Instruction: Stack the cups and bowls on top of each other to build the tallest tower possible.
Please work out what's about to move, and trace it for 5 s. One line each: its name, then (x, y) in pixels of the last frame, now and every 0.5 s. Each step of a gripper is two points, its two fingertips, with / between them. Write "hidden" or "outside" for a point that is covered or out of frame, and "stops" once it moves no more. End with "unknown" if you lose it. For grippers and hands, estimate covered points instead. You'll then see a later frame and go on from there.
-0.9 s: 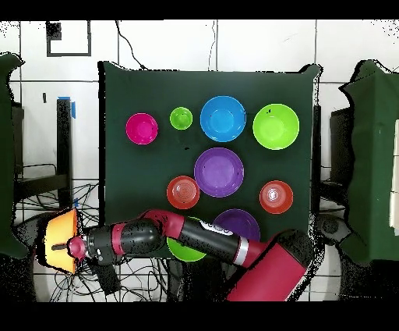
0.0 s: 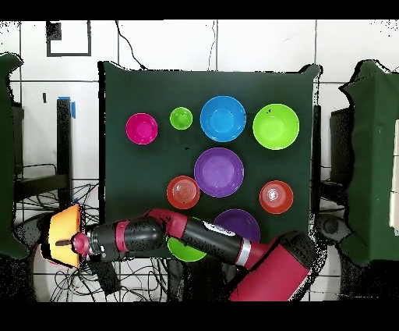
orange bowl: (65, 237) (70, 232) (76, 230) (82, 227) (86, 222) (89, 218) (89, 218) (91, 217) (94, 217) (96, 217) (98, 217)
gripper: (58, 243)/(58, 243) (63, 237)/(63, 237) (67, 236)/(67, 236) (72, 232)/(72, 232) (75, 228)/(75, 228) (79, 220)/(79, 220) (76, 223)/(76, 223) (83, 222)/(83, 222) (90, 224)/(90, 224) (92, 225)/(92, 225) (95, 226)/(95, 226)

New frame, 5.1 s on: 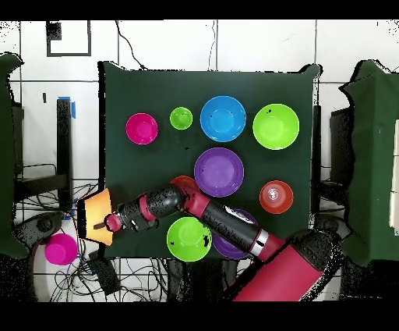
orange bowl: (99, 217) (100, 217) (104, 217) (107, 217) (111, 216) (117, 209) (121, 197) (121, 193) (124, 190) (138, 172) (150, 157)
small pink bowl: (142, 129) (142, 129) (142, 129) (142, 129) (142, 129) (142, 129) (142, 129) (142, 129) (142, 129) (142, 129) (145, 116)
gripper: (96, 226)/(96, 226) (101, 228)/(101, 228) (106, 231)/(106, 231) (112, 234)/(112, 234) (120, 232)/(120, 232) (129, 214)/(134, 209) (136, 202)/(141, 197) (138, 201)/(142, 195) (141, 199)/(144, 192) (159, 186)/(164, 179) (172, 173)/(178, 164)

